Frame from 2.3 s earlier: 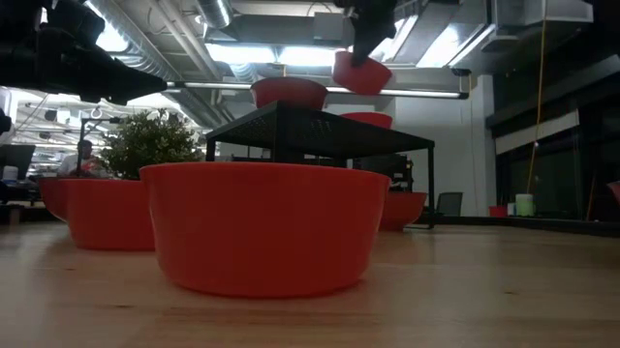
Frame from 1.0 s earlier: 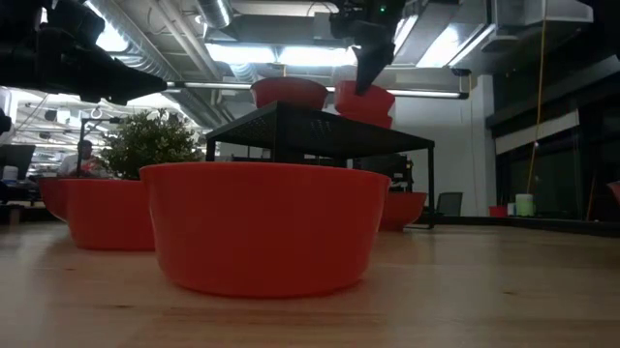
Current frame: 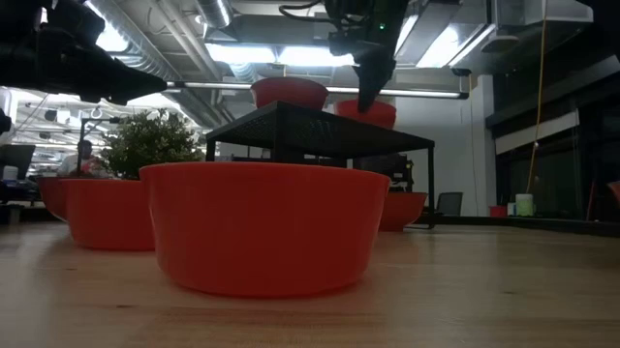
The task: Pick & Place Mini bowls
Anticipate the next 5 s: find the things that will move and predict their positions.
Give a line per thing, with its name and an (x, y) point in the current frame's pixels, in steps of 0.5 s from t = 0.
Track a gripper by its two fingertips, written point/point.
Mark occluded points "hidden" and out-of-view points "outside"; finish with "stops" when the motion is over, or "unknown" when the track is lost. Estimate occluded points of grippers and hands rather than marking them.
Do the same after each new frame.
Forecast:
robot's right gripper: (359, 102)/(360, 102) (356, 83)/(356, 84) (357, 82)/(358, 82) (359, 85)/(359, 85) (357, 84)/(360, 85) (351, 62)/(353, 64) (361, 85)/(361, 85) (356, 79)/(356, 79) (357, 90)/(357, 90) (360, 70)/(360, 71) (368, 30)/(368, 30)

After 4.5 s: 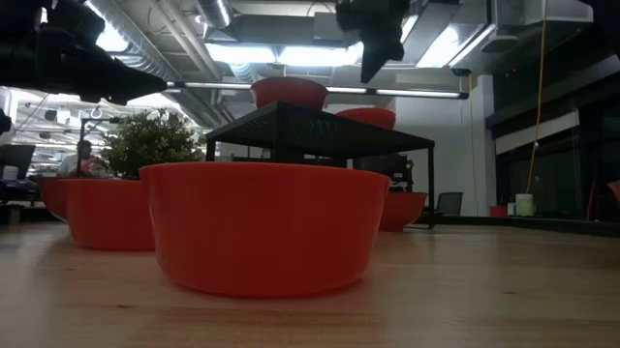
red rounded mini bowl: (617, 193) (617, 193) (617, 193) (617, 193) (617, 193) (617, 193) (617, 193) (617, 193) (617, 193) (615, 198) (610, 157)
robot's right gripper: (360, 70)/(360, 71) (368, 30)/(368, 30) outside outside outside outside outside outside outside outside outside

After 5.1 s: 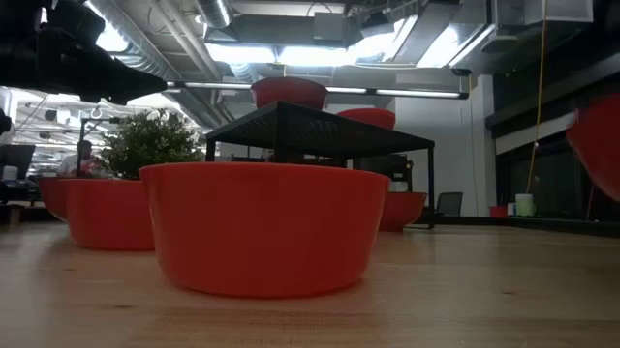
red rounded mini bowl: (608, 147) (542, 10) hidden hidden hidden (290, 35) (292, 44) (295, 53) (294, 62) (293, 68) (294, 72)
robot's right gripper: outside outside outside outside outside (284, 21)/(285, 22) (289, 28)/(289, 28) (298, 40)/(298, 41) (293, 54)/(293, 54) (295, 59)/(295, 59) (296, 61)/(296, 62)

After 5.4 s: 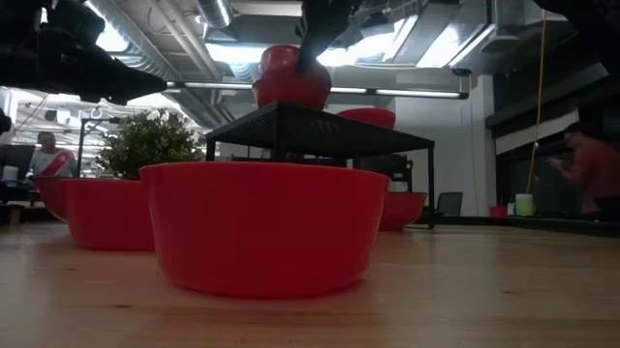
red rounded mini bowl: (294, 74) (292, 80) (289, 87) stops
robot's right gripper: (296, 61)/(295, 62) (296, 61)/(295, 62) (295, 57)/(293, 60) (294, 52)/(292, 57) (288, 7)/(286, 17) outside/(291, 6) outside outside outside outside outside

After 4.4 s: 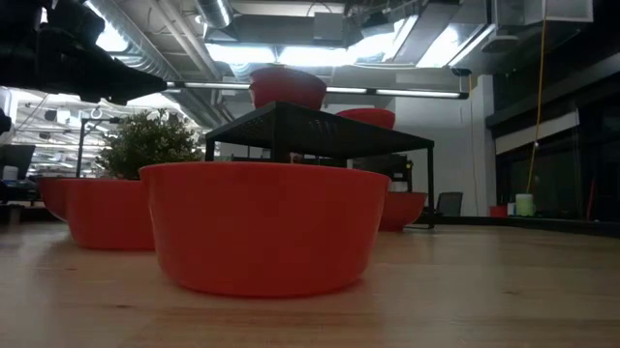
red flat-bottomed mini bowl: (263, 228) (263, 228) (263, 228) (263, 228) (263, 228) (263, 228) (263, 228) (267, 226) (288, 226) (290, 168) (182, 8)
robot's right gripper: outside outside outside outside outside (304, 84)/(299, 106) (271, 153)/(275, 149) (262, 208)/(268, 196) (275, 209)/(275, 208) (258, 116)/(258, 117) outside

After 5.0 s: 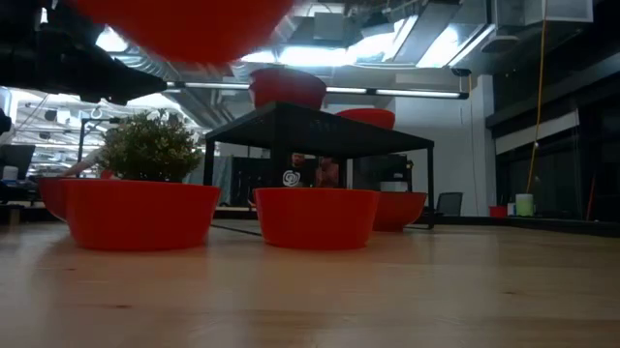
red flat-bottomed mini bowl: (182, 8) hidden hidden hidden hidden (315, 12) (335, 38) (357, 69) (365, 98) (368, 112) (365, 112)
robot's right gripper: outside outside outside outside outside outside (324, 24)/(325, 24) (342, 49)/(342, 49) (350, 87)/(351, 87) (355, 102)/(356, 102) (346, 101)/(351, 102)

